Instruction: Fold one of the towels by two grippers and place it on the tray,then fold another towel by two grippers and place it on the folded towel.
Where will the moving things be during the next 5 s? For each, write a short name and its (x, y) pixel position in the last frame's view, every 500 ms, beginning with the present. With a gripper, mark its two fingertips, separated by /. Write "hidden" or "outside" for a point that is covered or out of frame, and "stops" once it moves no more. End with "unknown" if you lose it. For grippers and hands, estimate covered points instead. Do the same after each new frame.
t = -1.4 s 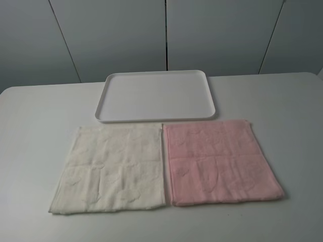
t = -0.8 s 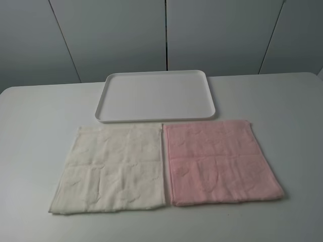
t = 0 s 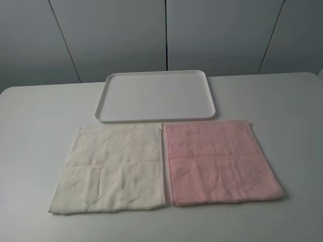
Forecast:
left gripper: outside outside outside outside (13, 92)/(0, 66) (58, 121)/(45, 93) (89, 159)/(84, 128) (80, 190)/(80, 158) (73, 198)/(75, 166) (71, 205)/(74, 173) (68, 214)/(70, 181)
right gripper: outside outside outside outside (305, 92)/(322, 65) (267, 110)/(290, 78) (233, 150)/(239, 105) (201, 200)/(203, 156) (174, 226)/(175, 184) (165, 226)/(166, 185) (160, 224)/(161, 184)

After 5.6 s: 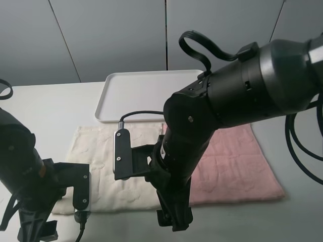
right gripper: (158, 222)/(160, 181) (159, 221)/(160, 181) (160, 220)/(161, 181) (162, 221)/(162, 181) (163, 223)/(163, 183) (162, 238)/(160, 200) (153, 232)/(153, 196) (155, 235)/(154, 199) (153, 230)/(152, 199) (150, 215)/(151, 199) (151, 206)/(151, 200)

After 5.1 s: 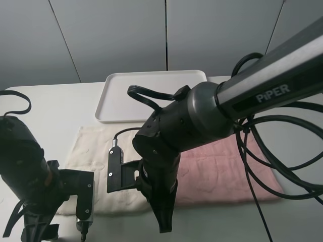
cream towel: (114, 170) (115, 171) (114, 172) (115, 166) (116, 156) (116, 149) (117, 144) stops
left gripper: (58, 236)/(61, 202) (60, 223)/(62, 204) (64, 209)/(64, 205) (68, 196)/(68, 192) (72, 172)/(71, 169) (70, 157)/(69, 153) (69, 143)/(68, 139) (68, 134)/(66, 127) (65, 127)/(65, 115) (60, 124)/(67, 112) (56, 132)/(71, 126)
right gripper: (151, 204)/(151, 200) (151, 204)/(151, 200) (151, 203)/(151, 199) (150, 190)/(150, 186) (147, 165)/(147, 161) (145, 147)/(145, 143) (144, 133)/(144, 129) (145, 131)/(140, 123) (148, 132)/(151, 119) (152, 127)/(175, 115) (151, 128)/(177, 115)

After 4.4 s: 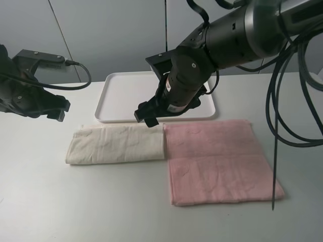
cream towel: (118, 144) (118, 144) (118, 144) (118, 144) (113, 145) (103, 147) stops
left gripper: (62, 121)/(67, 108) (57, 130)/(70, 122) (52, 139)/(73, 135) (48, 148)/(76, 149) (42, 148)/(72, 150) (30, 150)/(61, 153) stops
right gripper: (152, 127)/(174, 115) (152, 128)/(176, 115) (151, 129)/(178, 116) (151, 131)/(180, 116) (151, 131)/(180, 116) (142, 141)/(172, 129) (133, 141)/(156, 133) (131, 146)/(155, 137) (133, 148)/(157, 139) (136, 150)/(159, 140) (136, 149)/(155, 142)

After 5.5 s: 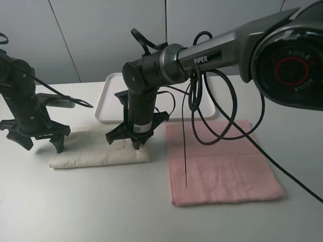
cream towel: (101, 147) (99, 145) (94, 144) (84, 146) (78, 147) (77, 148) (78, 148) (78, 148) (76, 146) (72, 145) (71, 144)
left gripper: (29, 150)/(60, 153) (29, 150)/(60, 153) (29, 150)/(60, 153) (29, 150)/(60, 153) (29, 150)/(60, 153) (30, 150)/(60, 153) (31, 151)/(61, 153) (32, 151)/(61, 153) (29, 139)/(59, 141) (22, 125)/(53, 127) (17, 116)/(49, 120)
right gripper: (137, 149)/(142, 146) (130, 140)/(134, 137) (119, 135)/(123, 132) (99, 140)/(102, 138) (78, 136)/(82, 135) (74, 143)/(78, 142) (73, 142)/(77, 141) (72, 142)/(76, 141) (71, 141)/(75, 140) (58, 140)/(72, 142) (54, 137)/(75, 141)

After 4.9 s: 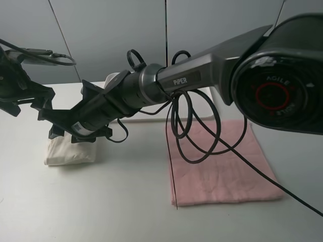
cream towel: (71, 144) (71, 144) (71, 144) (71, 144) (71, 144) (70, 145) (58, 137) (69, 117) (116, 91) (143, 85) (148, 91)
right gripper: (49, 139)/(72, 143) (75, 129)/(94, 133) (82, 139)/(102, 143) (80, 139)/(100, 143) (79, 139)/(98, 142) (83, 143)/(93, 144) (70, 133)/(75, 132) (78, 110)/(83, 109) (124, 86)/(129, 85) (151, 82)/(155, 81) (156, 91)/(163, 90)

